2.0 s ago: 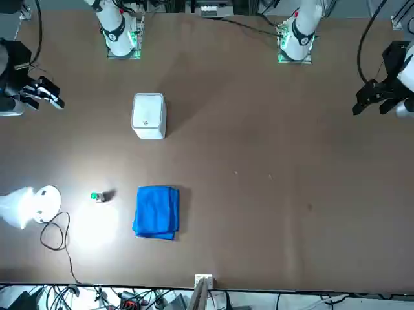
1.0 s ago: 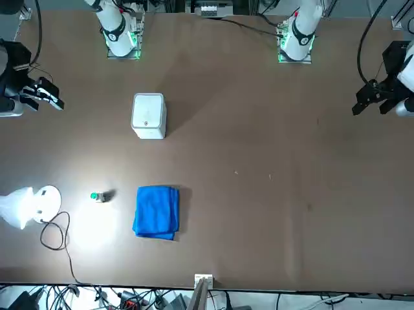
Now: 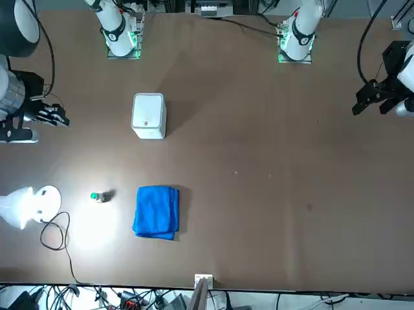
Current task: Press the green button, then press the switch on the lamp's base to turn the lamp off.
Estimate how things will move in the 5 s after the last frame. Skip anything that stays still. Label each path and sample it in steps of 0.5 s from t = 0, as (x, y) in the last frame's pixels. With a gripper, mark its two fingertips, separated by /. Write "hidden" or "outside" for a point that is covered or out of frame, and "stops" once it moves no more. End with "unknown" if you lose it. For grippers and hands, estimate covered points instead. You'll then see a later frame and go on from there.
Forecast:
left gripper: (69, 125)/(54, 125) (69, 145)/(64, 145) (87, 185)/(85, 186) (96, 197)/(93, 198) (98, 197)/(96, 198) stops

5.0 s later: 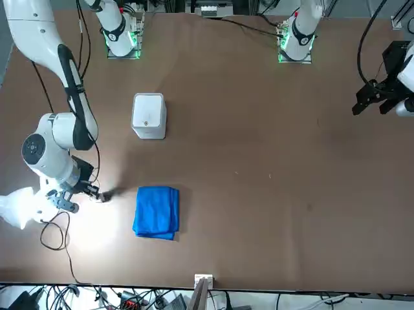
left gripper: (100, 195)/(98, 196) (93, 196)/(91, 198) (83, 176)/(82, 178) (61, 152)/(59, 155) (45, 140)/(43, 142) (47, 159)/(45, 161) (48, 175)/(46, 177) (47, 183)/(45, 185) (49, 188)/(47, 190) stops

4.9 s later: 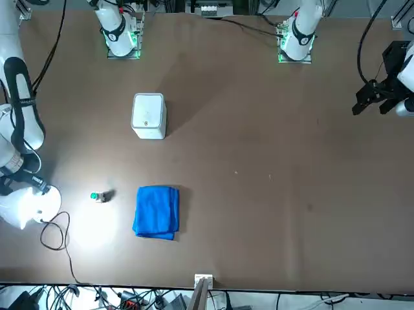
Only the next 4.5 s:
left gripper: (49, 189)/(47, 191) (50, 189)/(48, 191) (51, 189)/(49, 192) (51, 183)/(49, 186) (49, 159)/(47, 161) (49, 136)/(47, 138) (60, 121)/(46, 124) (63, 109)/(36, 111) (54, 101)/(28, 102) (53, 102)/(27, 103)

